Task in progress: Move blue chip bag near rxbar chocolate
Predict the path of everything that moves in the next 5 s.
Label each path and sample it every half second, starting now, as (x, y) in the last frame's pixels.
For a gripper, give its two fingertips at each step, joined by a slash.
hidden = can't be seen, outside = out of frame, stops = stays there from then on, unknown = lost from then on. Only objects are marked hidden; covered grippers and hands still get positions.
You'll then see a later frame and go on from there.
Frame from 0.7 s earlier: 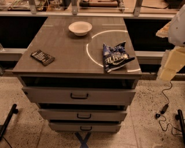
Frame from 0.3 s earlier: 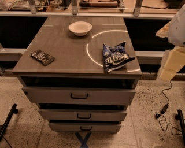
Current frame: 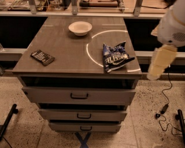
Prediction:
blue chip bag: (116, 57) (116, 57) (116, 57) (116, 57) (116, 57) (117, 57) (115, 49) (112, 36) (109, 23) (89, 10) (66, 6)
robot gripper with yellow fingers: (152, 79)/(151, 34) (133, 73)/(137, 36) (122, 74)/(128, 40) (116, 76)/(122, 43) (117, 69)/(121, 51) (119, 64)/(121, 55) (118, 52)/(120, 47) (117, 37)/(118, 33) (115, 22)/(116, 19) (96, 8)/(98, 5) (72, 3)/(74, 0)

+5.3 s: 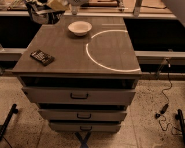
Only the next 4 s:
blue chip bag: (45, 11) (46, 13) (45, 12) (44, 15) (46, 26) (46, 34) (46, 42) stops
robot gripper with yellow fingers: (49, 5)/(50, 2) (49, 8)/(50, 5) (47, 9)/(48, 5) (46, 12)/(47, 9) (48, 24)/(48, 21) (48, 36)/(47, 24) (49, 48)/(45, 28) (53, 49)/(48, 15) (59, 36)/(53, 4)

